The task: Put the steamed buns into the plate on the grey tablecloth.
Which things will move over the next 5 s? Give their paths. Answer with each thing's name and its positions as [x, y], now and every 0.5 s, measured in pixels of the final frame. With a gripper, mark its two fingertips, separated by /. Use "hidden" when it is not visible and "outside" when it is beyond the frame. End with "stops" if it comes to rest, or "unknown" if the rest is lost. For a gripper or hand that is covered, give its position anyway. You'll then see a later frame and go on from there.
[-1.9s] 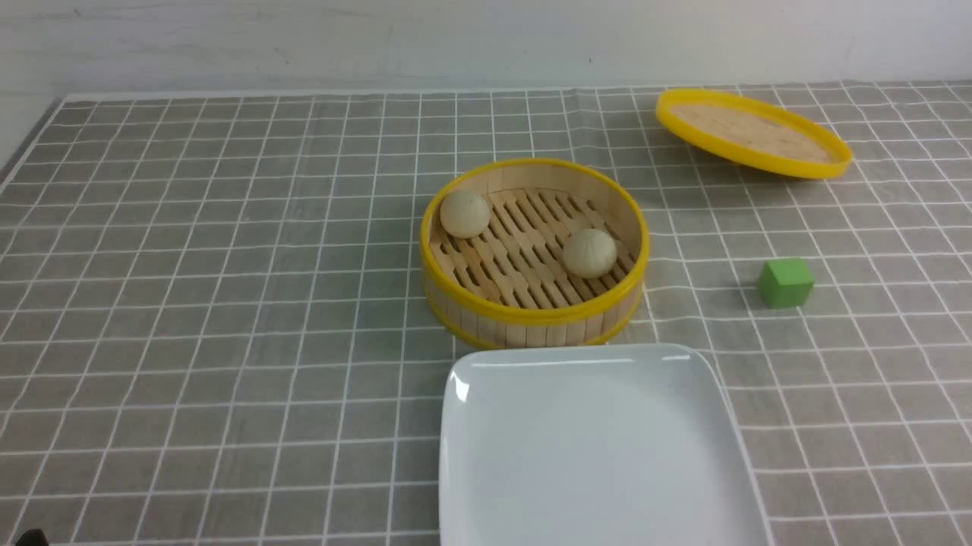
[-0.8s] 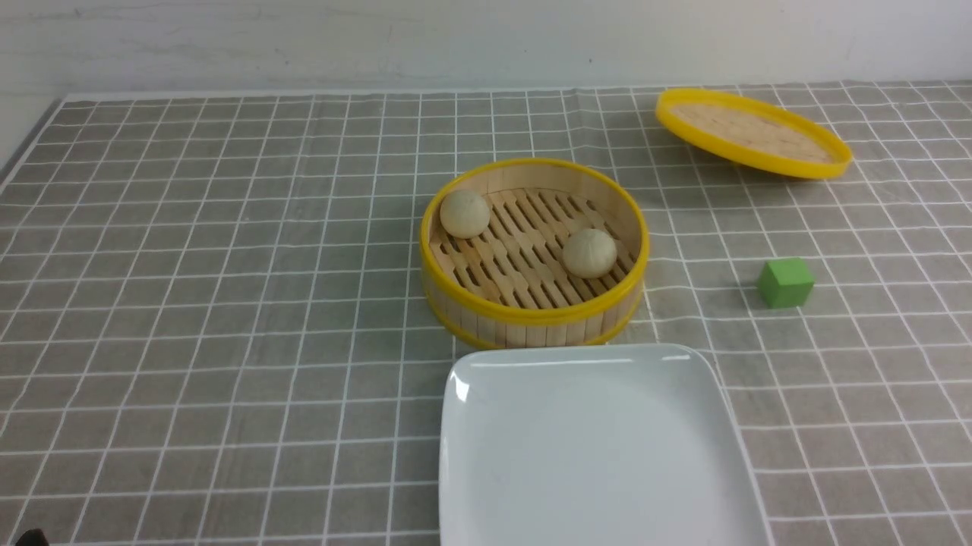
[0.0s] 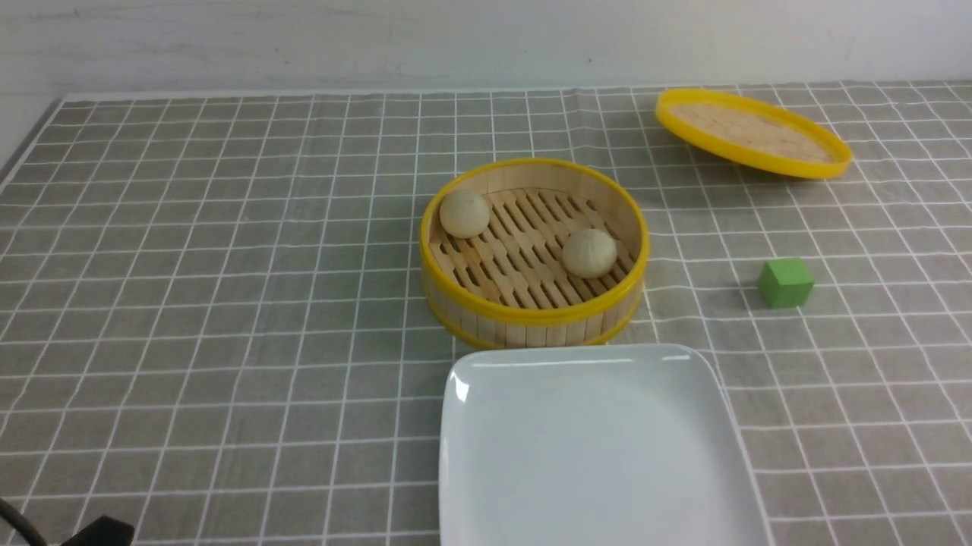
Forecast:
steamed bun: [589, 252] [589, 252] [589, 252] [589, 252] [589, 252] [644, 208] [642, 454] [646, 463] stops
robot's left gripper: outside/[113, 533] [65, 490]/[65, 489] [143, 494]/[143, 494] [140, 495]/[172, 478] [134, 497]/[178, 474] [133, 497]/[177, 474] [119, 469]/[163, 448] [128, 366]/[172, 345] [401, 224]/[443, 213] [455, 197]/[499, 197] [460, 200]/[488, 202]
robot's right gripper: outside outside [902, 401]/[904, 401] [648, 246]/[667, 242] [578, 237]/[602, 225] [638, 188]/[641, 187] [631, 425]/[640, 421] [649, 352]/[688, 332] [892, 404]/[892, 404] [874, 409]/[875, 408] [867, 398]/[869, 398]

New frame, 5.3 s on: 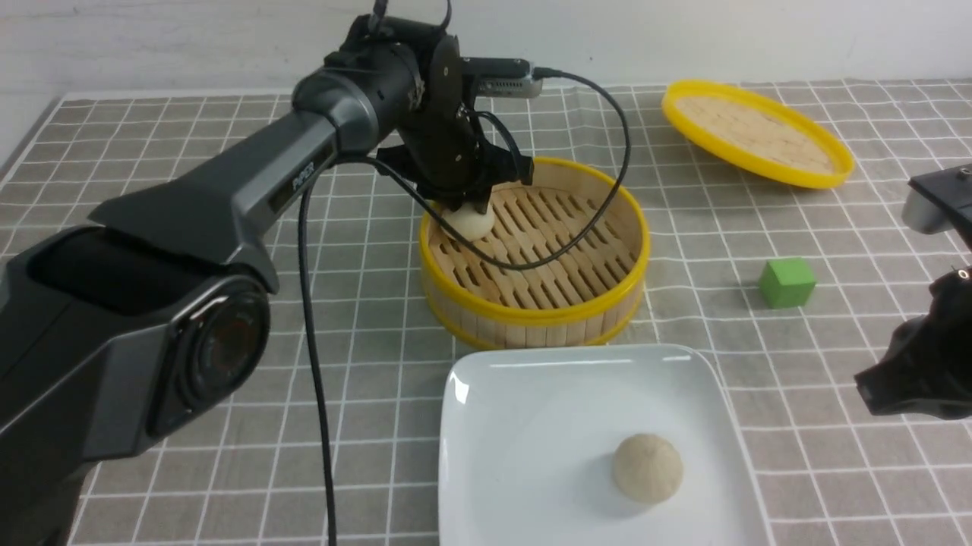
steamed bun: [468, 215] [488, 292] [532, 414] [549, 439] [542, 435] stops
robot's left gripper: [463, 207]/[484, 209] [442, 137]/[445, 137] [532, 392]/[536, 393] [534, 405]/[577, 415] [537, 319]/[597, 334] [555, 334]/[566, 336] [537, 291]/[537, 291] [420, 52]/[420, 52] [111, 190]/[114, 191] [245, 426]/[247, 427] [214, 463]/[219, 465]
robot's right gripper: [866, 397]/[869, 396] [859, 388]/[863, 386] [862, 387]/[867, 385] outside outside outside outside outside stops

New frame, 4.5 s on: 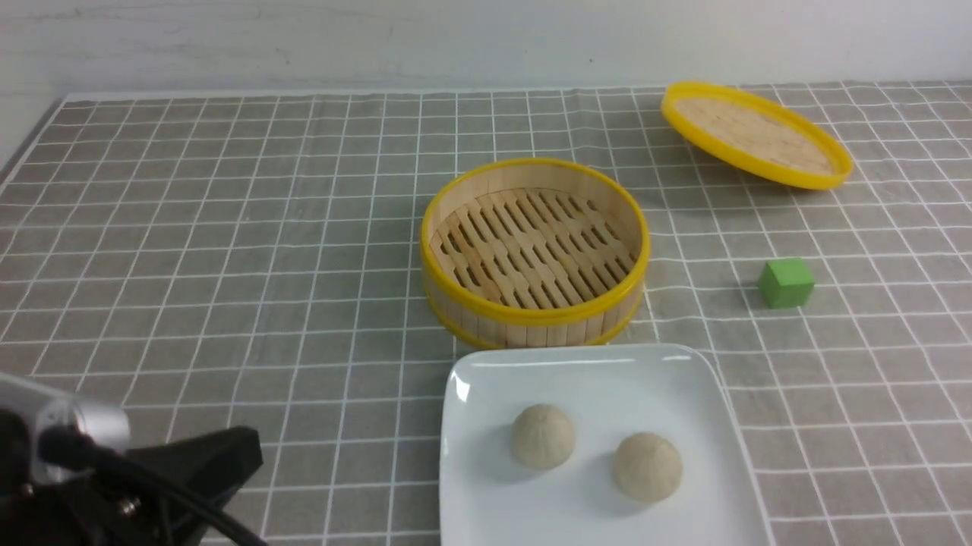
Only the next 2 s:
robot's left gripper: [247, 441]/[250, 441] [206, 463]/[211, 465] [34, 540]/[43, 539] outside outside

